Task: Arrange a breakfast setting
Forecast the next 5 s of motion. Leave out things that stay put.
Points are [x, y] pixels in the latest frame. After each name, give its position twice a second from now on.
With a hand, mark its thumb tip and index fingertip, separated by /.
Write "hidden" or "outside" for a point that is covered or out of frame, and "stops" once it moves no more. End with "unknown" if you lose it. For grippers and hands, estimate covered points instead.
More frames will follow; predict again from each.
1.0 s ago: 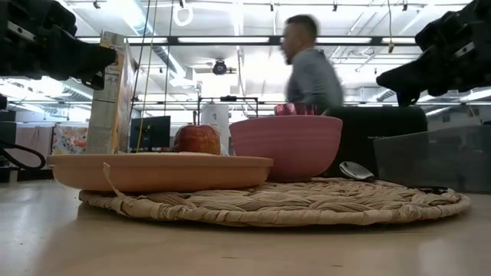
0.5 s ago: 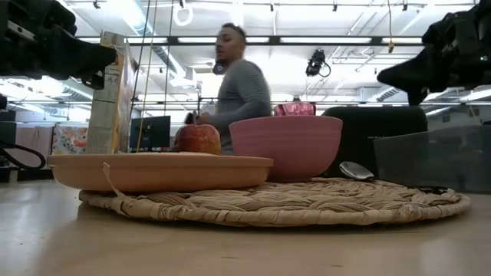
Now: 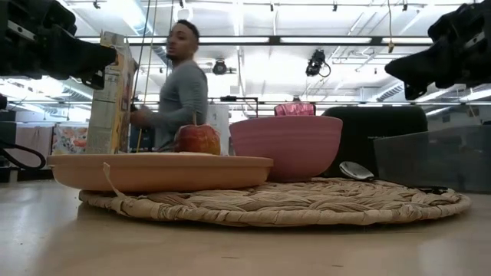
human hand: outside outside outside outside outside [402, 68]/[388, 100] [400, 81]/[387, 130] outside outside outside outside

